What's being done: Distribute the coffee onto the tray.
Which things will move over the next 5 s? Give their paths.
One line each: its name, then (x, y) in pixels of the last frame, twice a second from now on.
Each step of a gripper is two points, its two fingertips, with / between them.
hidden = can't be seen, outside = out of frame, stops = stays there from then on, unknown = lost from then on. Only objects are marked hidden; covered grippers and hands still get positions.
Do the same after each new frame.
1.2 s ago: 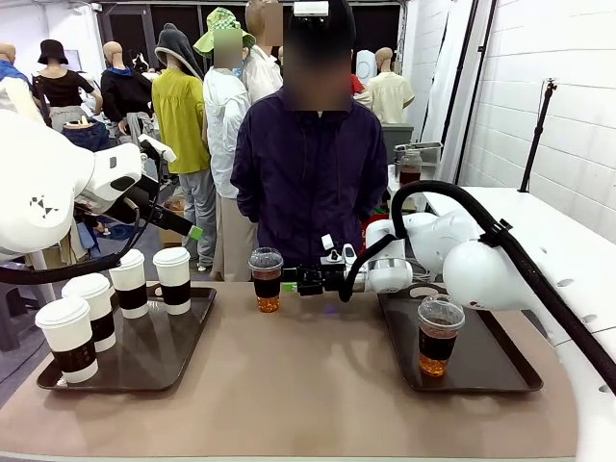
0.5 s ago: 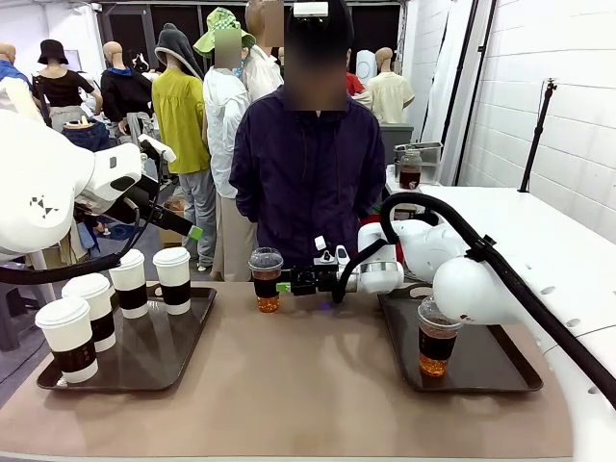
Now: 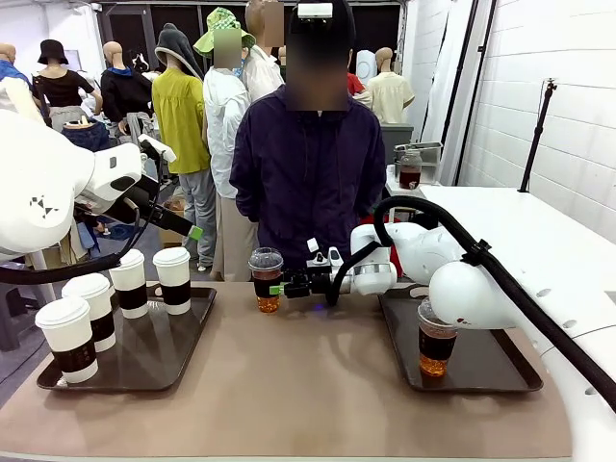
clear plastic cup of iced coffee: (267, 279) (267, 279) (264, 279) (266, 271) (283, 244) (326, 234) (352, 238) (357, 241) (381, 245) (408, 259) (415, 274)
robot's right gripper: (271, 279)/(270, 290) (265, 281)/(265, 291) (261, 283)/(261, 290) (260, 278)/(260, 284) (274, 249)/(276, 254) (321, 239)/(325, 243) (348, 245)/(351, 250) (347, 247)/(351, 252) (374, 250)/(378, 256) (402, 264)/(405, 272) (407, 279)/(409, 287)

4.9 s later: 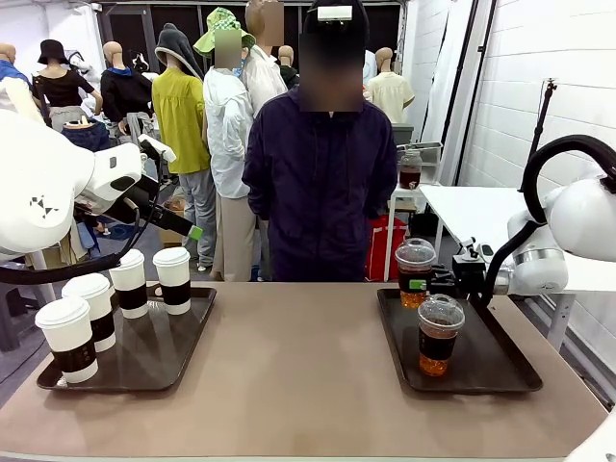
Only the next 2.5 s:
clear plastic cup of iced coffee: (415, 272) (414, 282) (414, 288) stops
robot's right gripper: (407, 276)/(409, 285) (407, 285)/(408, 293) (407, 292)/(408, 299) (407, 292)/(408, 300) (414, 289)/(416, 301) (427, 289)/(428, 300)

